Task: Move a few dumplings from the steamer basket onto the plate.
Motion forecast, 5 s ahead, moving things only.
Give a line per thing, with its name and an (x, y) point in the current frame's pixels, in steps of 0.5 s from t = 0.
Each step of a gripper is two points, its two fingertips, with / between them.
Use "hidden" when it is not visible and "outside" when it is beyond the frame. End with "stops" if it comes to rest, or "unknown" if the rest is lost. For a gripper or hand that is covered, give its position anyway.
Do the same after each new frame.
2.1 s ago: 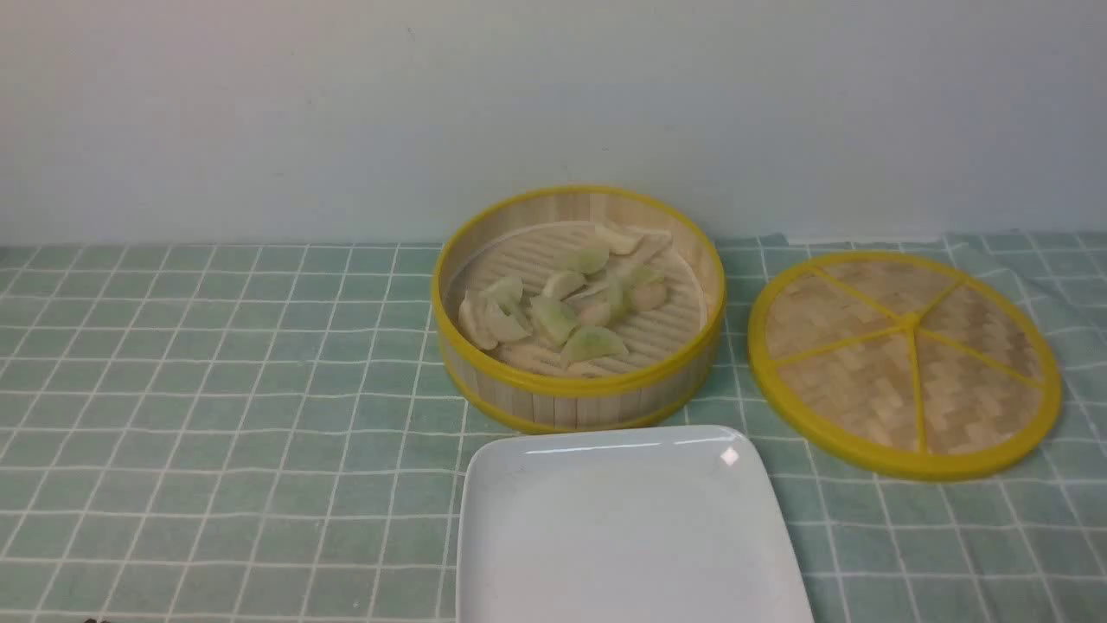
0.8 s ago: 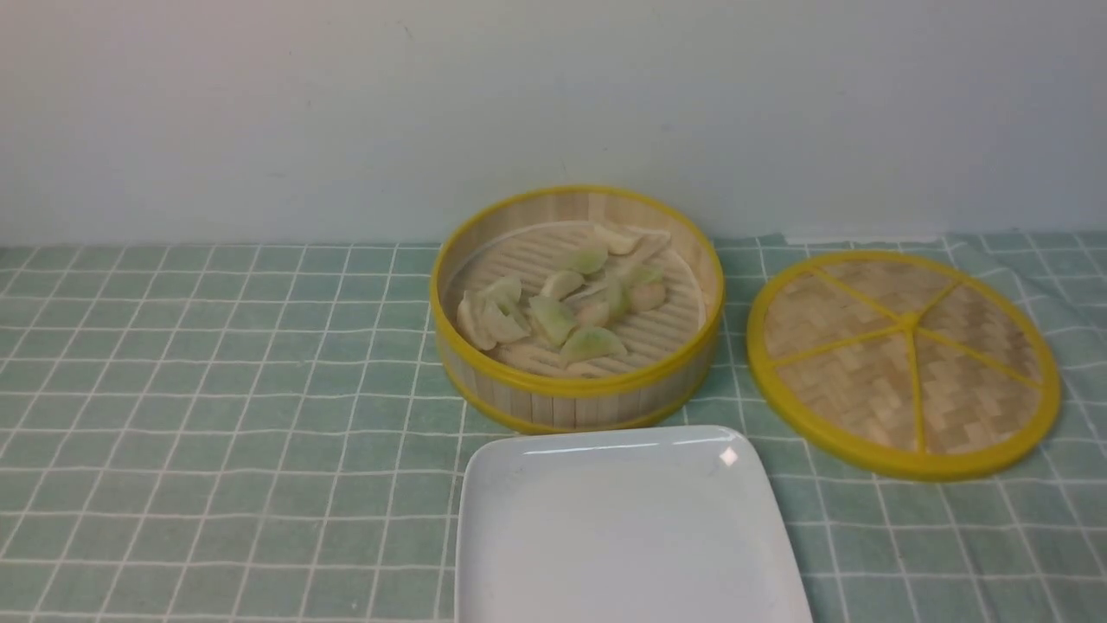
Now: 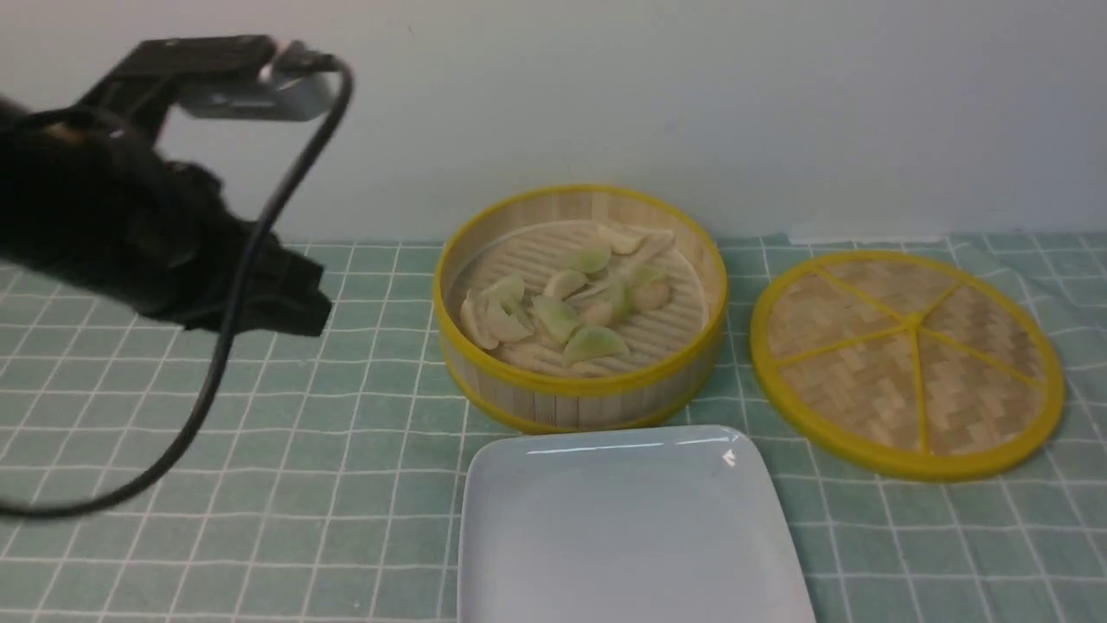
pale green dumpling: (503, 294) (503, 294) (503, 294) hidden (507, 299) (507, 300) (506, 299) (497, 255) (477, 185) (519, 516) (644, 576)
robot's left gripper: (320, 315)/(320, 315) (478, 248)/(478, 248) (506, 259)/(530, 276) (509, 278)/(527, 291) (513, 187)/(513, 187) (499, 248)/(519, 262) (500, 290)/(531, 311) (497, 247)/(521, 264) (479, 140)/(515, 154) (525, 500)/(554, 526) (630, 512)/(675, 559)

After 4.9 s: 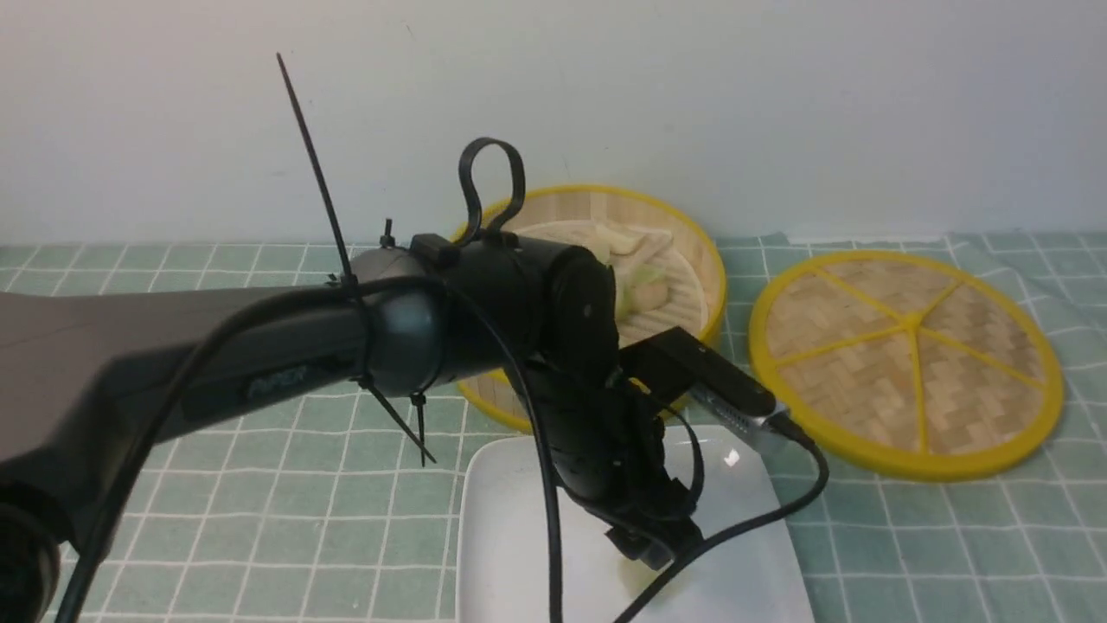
pale green dumpling: (643, 571) (647, 595) stops
pale green dumpling: hidden (500, 315) (500, 315) (500, 315) hidden hidden hidden (647, 545) stops
robot's left gripper: (620, 515)/(659, 555) (558, 347)/(564, 351) (515, 255)/(542, 274) (498, 287)/(535, 320) (504, 318)/(516, 327) (499, 199)/(515, 207) (583, 463)/(597, 475) (623, 503)/(666, 543) (448, 344)/(448, 344) (289, 429)/(289, 429) (181, 461)/(181, 461)
robot's right gripper: outside outside outside outside outside outside outside outside (957, 282)/(958, 282) (659, 255)/(675, 248) (574, 354)/(609, 332)

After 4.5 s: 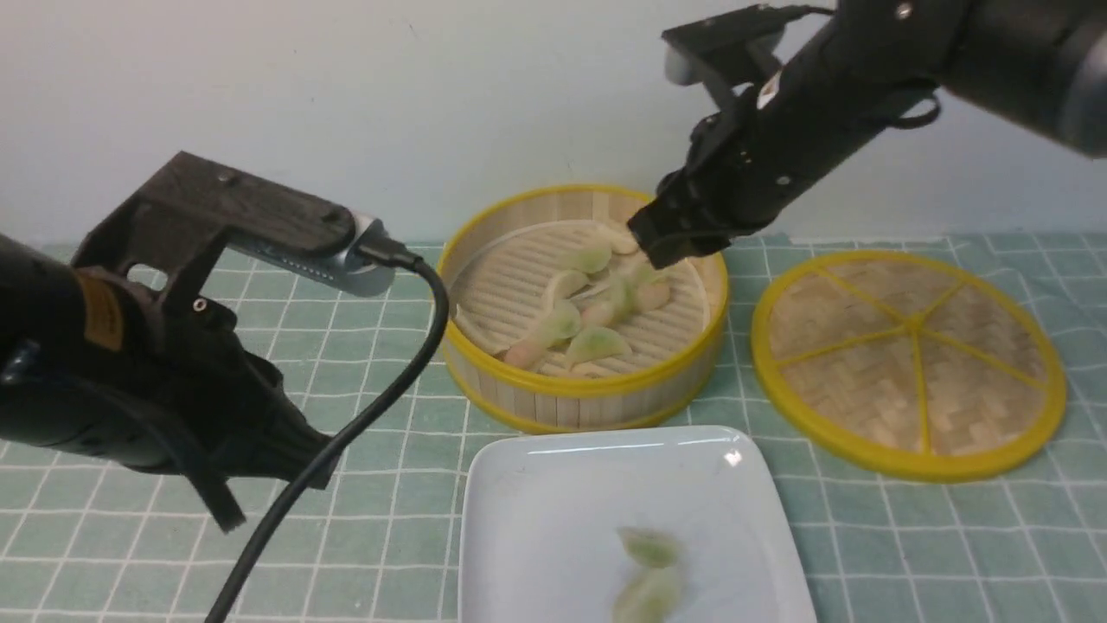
pale green dumpling: (593, 344) (596, 329) (598, 314) (668, 328) (730, 504) (695, 535) (699, 521) stops
robot's left gripper: (289, 429)/(289, 429) (181, 461)/(181, 461) (172, 456)/(172, 456) (174, 453)/(174, 453) (180, 445)/(180, 445) (182, 444)/(182, 444) (203, 415)/(203, 415) (250, 378)/(250, 378) (167, 458)/(167, 458) (64, 514)/(64, 514) (26, 519)/(26, 519)
robot's right gripper: (659, 255)/(675, 248) (574, 354)/(609, 332) (582, 334)/(600, 323) (653, 244)/(676, 231) (707, 495)/(730, 483) (655, 525)/(705, 497) (906, 282)/(907, 282) outside outside stops

